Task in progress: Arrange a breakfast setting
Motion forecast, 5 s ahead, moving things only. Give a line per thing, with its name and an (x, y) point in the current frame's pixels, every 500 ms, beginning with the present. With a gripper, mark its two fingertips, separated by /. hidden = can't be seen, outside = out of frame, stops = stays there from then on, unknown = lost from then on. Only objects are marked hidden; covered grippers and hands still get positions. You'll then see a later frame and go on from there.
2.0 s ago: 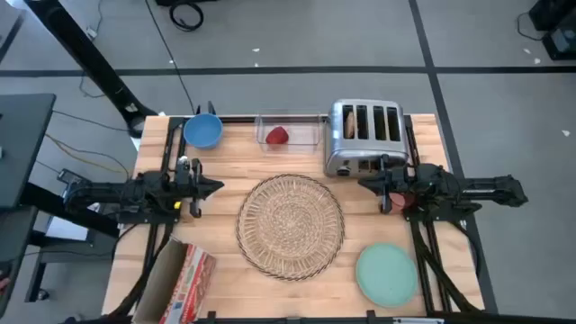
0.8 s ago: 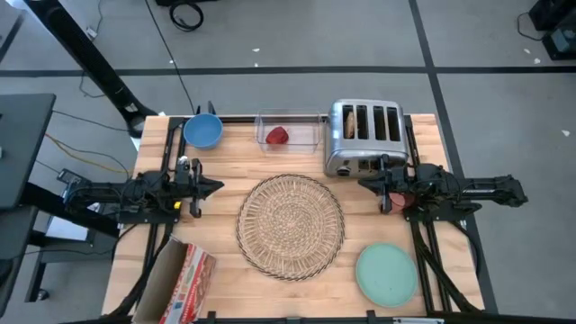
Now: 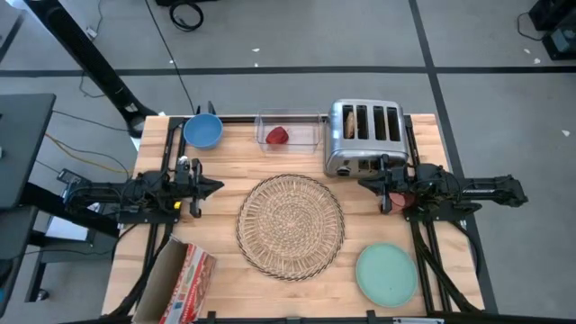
robot's left gripper: (225, 184)/(225, 185) (225, 184)/(225, 185) (225, 184)/(225, 185) (225, 184)/(225, 185) (225, 184)/(225, 185) (223, 182)/(223, 182) (215, 165)/(215, 166) (225, 139)/(225, 139) (218, 135)/(222, 136) (220, 141)/(229, 144) (228, 138)/(237, 139)
robot's right gripper: (357, 181)/(357, 180) (357, 181)/(357, 180) (367, 165)/(367, 164) (360, 159)/(360, 159) (304, 186)/(304, 186) (289, 186)/(289, 185) (288, 172)/(288, 171) (293, 154)/(293, 154) (319, 180)/(319, 176) (321, 181)/(322, 172) (320, 174)/(321, 165)

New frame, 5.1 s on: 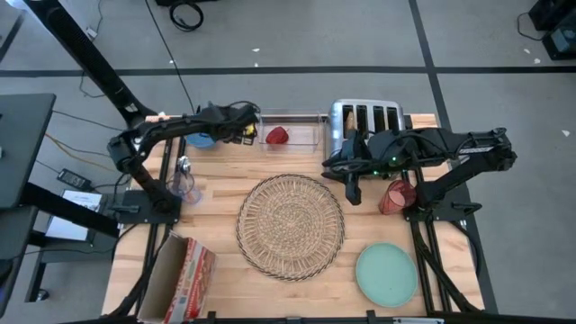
blue bowl: (203, 131) (203, 131) (203, 132) (204, 134) (235, 135) (270, 158) (295, 195) (301, 208) stops
robot's left gripper: (225, 134)/(234, 135) (218, 127)/(227, 128) (219, 136)/(227, 137) (223, 137)/(224, 138) (244, 137)/(245, 137) (285, 199)/(285, 200) (301, 224)/(301, 225) (299, 228)/(299, 229) (298, 226)/(297, 230) (287, 235)/(286, 243) (276, 240)/(274, 250)
robot's right gripper: (321, 175)/(322, 166) (325, 185)/(325, 176) (325, 185)/(325, 175) (336, 180)/(336, 170) (348, 174)/(347, 164) (355, 214)/(354, 205) (367, 267)/(368, 259) (372, 281)/(375, 274) (372, 281)/(375, 274) (358, 290)/(365, 286) (355, 285)/(361, 283)

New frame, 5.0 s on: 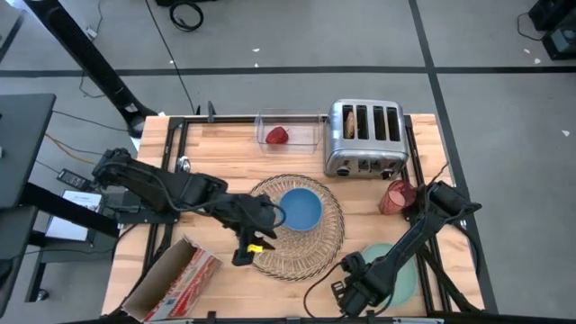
green plate: (386, 274) (386, 273) (354, 270) (311, 280) (283, 269) (269, 255) (266, 253) stops
robot's left gripper: (276, 240)/(274, 250) (271, 250)/(268, 260) (263, 240)/(259, 250) (263, 225)/(260, 235) (267, 222)/(265, 232) (270, 220)/(268, 230) (270, 220)/(268, 230) (270, 220)/(267, 231) (272, 212)/(270, 222) (288, 160)/(288, 170) (289, 136)/(290, 145)
robot's right gripper: (355, 285)/(361, 283) (360, 284)/(361, 284) (346, 295)/(346, 295) (338, 303)/(338, 302) (309, 278)/(308, 278) (294, 267)/(294, 267) (294, 264)/(292, 263) (293, 266)/(288, 262) (303, 221)/(303, 212) (356, 131)/(364, 128) (348, 125)/(357, 125)

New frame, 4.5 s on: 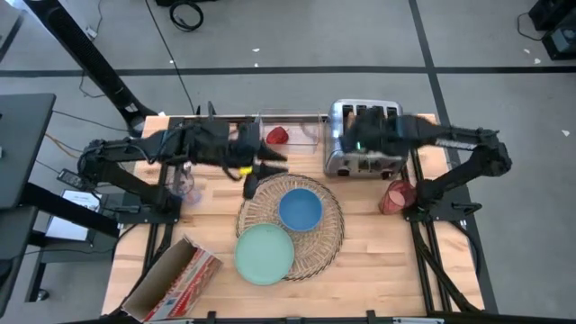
slice of toast: (349, 126) hidden hidden (347, 121) (323, 126) (276, 240) (264, 259) (264, 256) stops
robot's left gripper: (288, 160)/(288, 170) (289, 136)/(290, 145) (271, 138)/(271, 148) (251, 152)/(248, 163) (228, 146)/(224, 158) (212, 145)/(208, 156) (212, 158)/(206, 169) (212, 158)/(206, 170) (213, 159)/(207, 170) (214, 161)/(208, 172) (235, 153)/(233, 165)
robot's right gripper: (356, 131)/(364, 128) (348, 125)/(357, 125) (346, 128)/(351, 128) (351, 121)/(352, 121) (334, 115)/(335, 115) (289, 235)/(289, 234) (270, 258)/(270, 258) (267, 256)/(267, 256) (272, 261)/(268, 256) (273, 260)/(268, 250) (288, 231)/(292, 214)

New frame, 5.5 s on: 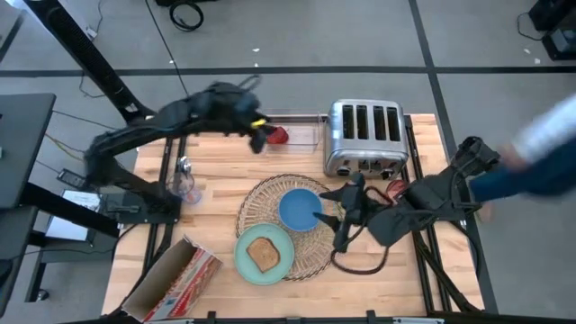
red strawberry: (277, 136) (277, 136) (277, 136) (276, 137) (270, 143) (267, 144) (272, 142) (296, 133) stops
robot's left gripper: (272, 120)/(278, 129) (284, 119)/(293, 127) (289, 120)/(298, 126) (281, 127)/(290, 135) (276, 131)/(284, 139) (276, 136)/(280, 140) (278, 130)/(278, 130) (278, 117)/(278, 117) (293, 125)/(296, 127) (297, 140)/(302, 142) (281, 136)/(287, 139)
robot's right gripper: (313, 211)/(319, 194) (332, 190)/(336, 173) (326, 163)/(332, 148) (322, 140)/(330, 127) (321, 133)/(329, 121) (320, 134)/(328, 121) (321, 134)/(329, 120) (331, 127)/(338, 113) (339, 135)/(346, 121) stops

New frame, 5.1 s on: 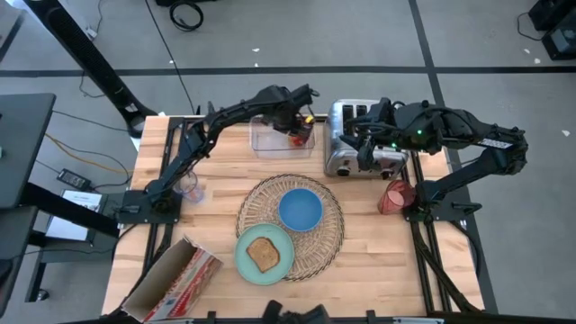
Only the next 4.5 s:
robot's left gripper: (289, 134)/(294, 136) (303, 133)/(308, 135) (285, 134)/(289, 136) (288, 142)/(295, 144) (286, 144)/(293, 145) (281, 143)/(288, 146) (282, 142)/(287, 147) (283, 138)/(287, 144) (289, 138)/(292, 143) (290, 139)/(293, 142)

